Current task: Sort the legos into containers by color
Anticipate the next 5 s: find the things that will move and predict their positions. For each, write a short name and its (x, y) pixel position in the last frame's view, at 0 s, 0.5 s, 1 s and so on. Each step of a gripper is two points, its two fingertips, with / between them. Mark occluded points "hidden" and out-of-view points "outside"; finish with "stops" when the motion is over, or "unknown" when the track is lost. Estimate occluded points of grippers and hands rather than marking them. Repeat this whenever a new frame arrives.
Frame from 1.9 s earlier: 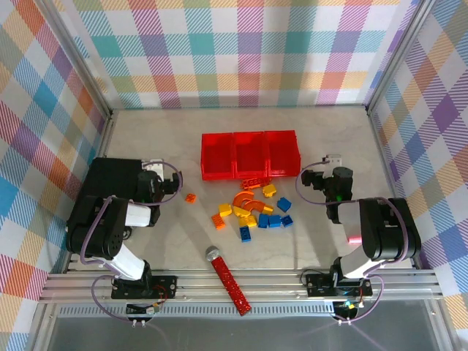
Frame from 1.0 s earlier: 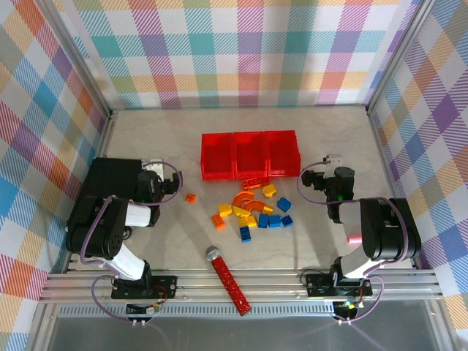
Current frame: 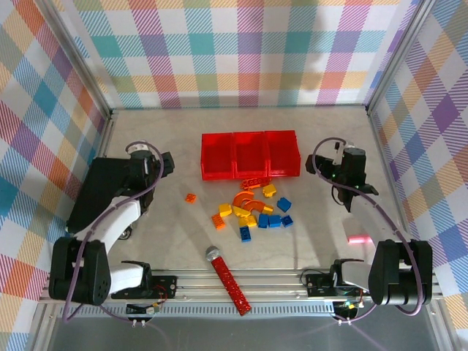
blue square lego brick: (284, 204) (284, 204) (284, 204) (284, 204) (284, 205) (284, 205) (285, 205) (286, 205) (285, 193) (284, 172) (283, 152)
robot's left gripper: (139, 164)/(164, 156) (133, 174)/(160, 164) (134, 193)/(160, 183) (132, 199)/(157, 188) stops
robot's right gripper: (312, 159)/(335, 165) (283, 182)/(306, 184) (276, 207)/(298, 207) (275, 205)/(297, 203) (277, 205)/(296, 199) (278, 206)/(294, 199) (279, 207)/(292, 199) (280, 207)/(290, 200) (283, 205)/(289, 201) (277, 171)/(284, 168) (274, 148)/(282, 146)

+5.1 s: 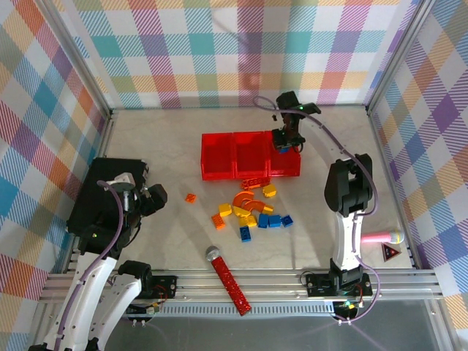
robot's left gripper: (134, 202)/(159, 190) (136, 203)/(161, 192) (136, 204)/(161, 192) (135, 205)/(160, 193) (136, 205)/(160, 193) (136, 204)/(161, 193) (150, 206)/(174, 197) (157, 207)/(182, 201) (154, 206)/(179, 200) stops
robot's right gripper: (279, 147)/(286, 145) (277, 153)/(284, 152) (276, 155)/(283, 153) (275, 153)/(284, 152) (276, 151)/(285, 150) (279, 146)/(288, 145) (286, 192)/(297, 193) (292, 216)/(304, 217) (289, 222)/(303, 223) (287, 226)/(300, 227) (284, 225)/(297, 226)

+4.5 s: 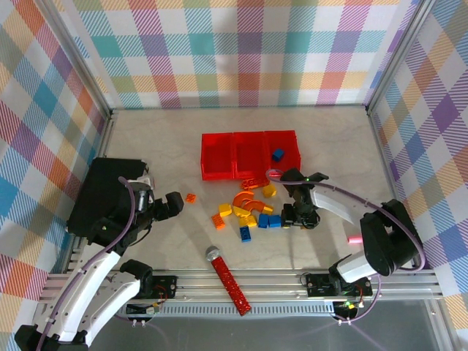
small blue lego brick: hidden hidden hidden (292, 214) (291, 210) (288, 185) (284, 154) (282, 157) (282, 159) (277, 163) (276, 163)
robot's right gripper: (287, 226)/(300, 227) (284, 225)/(298, 226) (284, 219)/(296, 219) (287, 215)/(297, 215) (288, 213)/(296, 213) (278, 172)/(286, 171) (280, 156)/(287, 155) (276, 159)/(284, 159) (277, 160)/(285, 160) stops

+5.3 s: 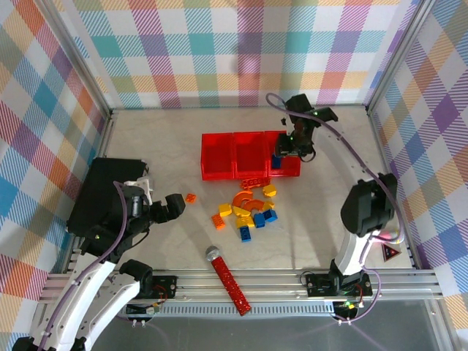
blue lego brick: (270, 216) (270, 216) (270, 216) (270, 216) (271, 216) (271, 218) (277, 219) (278, 219) (280, 219) (281, 218) (278, 181)
robot's right gripper: (279, 155)/(290, 155) (277, 202)/(289, 202) (269, 216)/(285, 215) (266, 215)/(283, 215) (264, 215)/(280, 217) (265, 216)/(279, 217) (271, 217)/(285, 218) (271, 218)/(286, 218) (274, 218)/(288, 217) (276, 219)/(287, 218) (271, 186)/(282, 184)

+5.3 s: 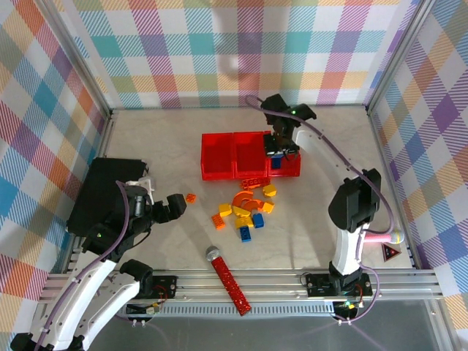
blue lego brick: (276, 153) (281, 145) stops
robot's right gripper: (272, 153)/(283, 151) (277, 150)/(287, 149) (273, 142)/(283, 141) (274, 143)/(285, 141) (274, 142)/(286, 141) (279, 137)/(293, 136) (273, 193)/(289, 193) (264, 228)/(283, 227) (252, 223)/(270, 221) (252, 223)/(267, 221) (254, 222)/(266, 220)

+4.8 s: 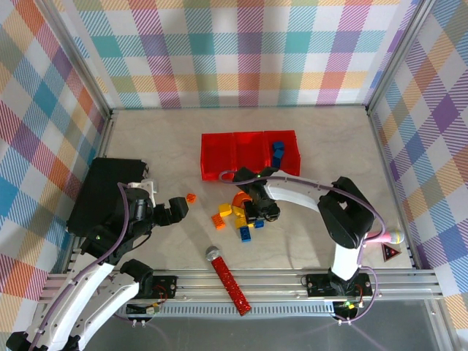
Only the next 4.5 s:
blue lego brick: (258, 220) (261, 221) (260, 207) (268, 186) (277, 165) (283, 152) (287, 161) (288, 164) hidden hidden
robot's right gripper: (253, 222)/(266, 220) (257, 222)/(266, 221) (256, 206)/(264, 204) (277, 151)/(285, 150) (277, 153)/(284, 152) (280, 153)/(288, 151) (281, 155)/(290, 152) (280, 155)/(291, 153) (274, 171)/(287, 170) (268, 192)/(286, 193)

